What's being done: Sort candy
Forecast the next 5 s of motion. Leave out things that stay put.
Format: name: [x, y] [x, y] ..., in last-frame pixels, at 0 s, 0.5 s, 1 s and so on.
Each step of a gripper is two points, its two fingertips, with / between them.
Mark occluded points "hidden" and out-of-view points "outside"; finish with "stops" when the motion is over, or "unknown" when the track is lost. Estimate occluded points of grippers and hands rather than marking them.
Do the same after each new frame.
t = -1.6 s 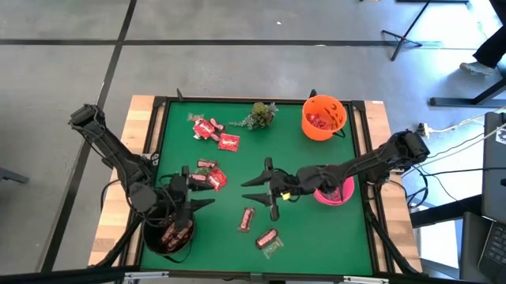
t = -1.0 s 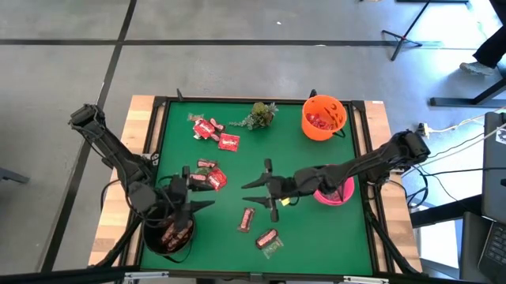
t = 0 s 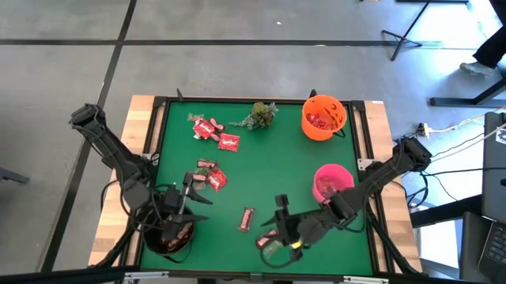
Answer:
robot's left gripper: [212, 205]/[209, 218] [216, 203]/[212, 216] [205, 209]/[200, 222] [203, 210]/[198, 223] [203, 210]/[198, 223] [204, 206]/[200, 219] stops
robot's right gripper: [263, 236]/[261, 226] [266, 240]/[264, 230] [265, 243]/[263, 234] [271, 247]/[268, 238] [273, 253]/[270, 245] [271, 248]/[269, 240] [268, 241]/[266, 233] [268, 237]/[266, 229] [267, 235]/[265, 227] [264, 222]/[264, 214] [261, 228]/[260, 220]

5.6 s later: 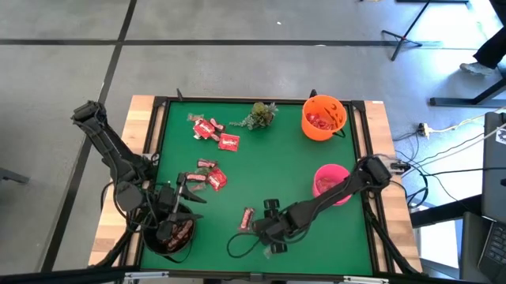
brown wrapped candy bar: hidden hidden hidden hidden hidden [226, 209] [223, 211] [221, 213] [204, 214] [169, 234] [168, 234]
robot's left gripper: [206, 204]/[203, 216] [206, 202]/[203, 215] [209, 204]/[207, 217] [213, 206]/[212, 218] [221, 212]/[220, 224] [228, 201]/[228, 213] [229, 204]/[228, 214] [226, 213]/[226, 215] [208, 212]/[207, 214] [168, 226]/[167, 228] [154, 217]/[154, 224]
robot's right gripper: [266, 233]/[265, 221] [266, 231]/[265, 217] [263, 220]/[262, 218] [253, 218]/[253, 215] [240, 210]/[240, 207] [235, 211]/[235, 208] [230, 212]/[230, 209] [228, 219]/[227, 214] [240, 221]/[237, 206] [252, 231]/[248, 215] [252, 227]/[248, 212]

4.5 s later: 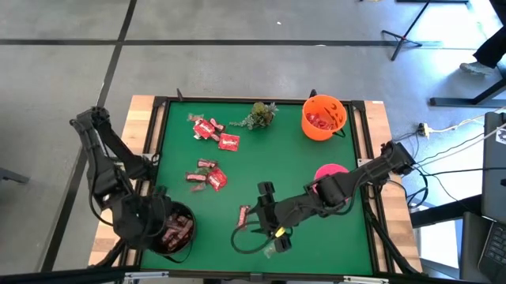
brown wrapped candy bar: [244, 218] [244, 218] [244, 218] [244, 218] [244, 218] [243, 217] [241, 214] [235, 207] [232, 204] stops
robot's left gripper: [168, 226]/[167, 228] [154, 217]/[154, 224] [169, 211]/[168, 220] [191, 210]/[189, 221] [200, 208]/[196, 219] [205, 203]/[202, 213] [208, 201]/[206, 211] [210, 202]/[208, 212] [210, 198]/[209, 208] stops
robot's right gripper: [252, 231]/[248, 215] [252, 227]/[248, 212] [248, 224]/[246, 210] [242, 223]/[241, 211] [245, 217]/[244, 206] [245, 214]/[245, 205] [246, 208]/[246, 207] [240, 199]/[240, 199] [240, 200]/[240, 200] [234, 212]/[235, 197] [236, 207]/[238, 193]

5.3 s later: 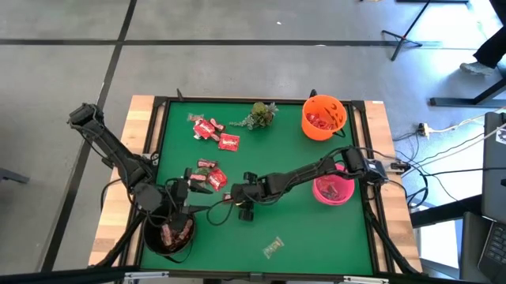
brown wrapped candy bar: [232, 198] [232, 193] [233, 198] [232, 196] [229, 197] [229, 198] [229, 199] [227, 203] [191, 215] [169, 226] [170, 223]
robot's left gripper: [213, 195]/[211, 208] [212, 195]/[211, 208] [218, 199]/[216, 214] [228, 194]/[227, 207] [232, 195]/[231, 208] [233, 194]/[232, 207] [233, 197]/[232, 204] [228, 200]/[227, 206] [187, 214]/[186, 221] [162, 227]/[161, 235] [167, 221]/[166, 229]
robot's right gripper: [237, 203]/[238, 198] [237, 199]/[237, 194] [238, 203]/[238, 198] [235, 202]/[236, 197] [233, 203]/[233, 198] [233, 204]/[233, 199] [233, 204]/[233, 199] [235, 213]/[234, 203] [244, 226]/[243, 209] stops

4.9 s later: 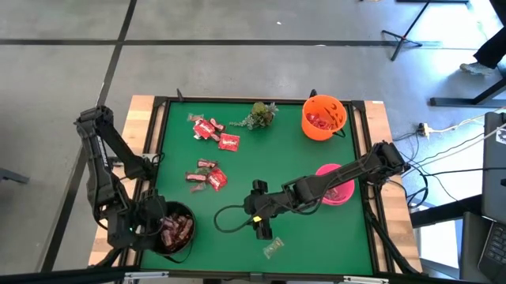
clear wrapped candy: [273, 248] [273, 248] [273, 248] [273, 248] [273, 247] [274, 246] hidden hidden hidden hidden [330, 192]
robot's left gripper: [166, 221]/[166, 229] [167, 219]/[166, 231] [188, 194]/[188, 209] [205, 207]/[203, 221] [230, 207]/[226, 220] [233, 196]/[230, 209] stops
robot's right gripper: [244, 223]/[244, 206] [244, 223]/[244, 206] [258, 239]/[256, 222] [275, 248]/[274, 231] [274, 253]/[272, 237] [274, 249]/[272, 238] [270, 238]/[269, 236] [308, 205]/[308, 204] [335, 180]/[335, 179] [329, 185]/[334, 178] [290, 182]/[294, 172]

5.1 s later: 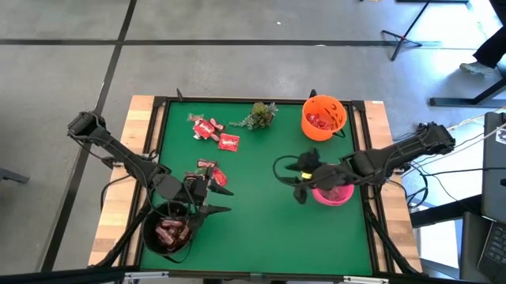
robot's left gripper: [233, 196]/[231, 209] [233, 196]/[231, 209] [233, 196]/[230, 209] [233, 196]/[230, 209] [234, 194]/[231, 207] [231, 199]/[229, 212] [217, 177]/[219, 187] [204, 169]/[208, 178] [198, 172]/[202, 181] [192, 173]/[195, 183] [198, 174]/[199, 178]
robot's right gripper: [282, 179]/[286, 169] [254, 176]/[259, 166] [236, 175]/[240, 166] [234, 177]/[238, 168] [231, 180]/[235, 171] [230, 182]/[233, 174] [232, 179]/[234, 170] [240, 190]/[240, 178] [242, 193]/[242, 181] stops

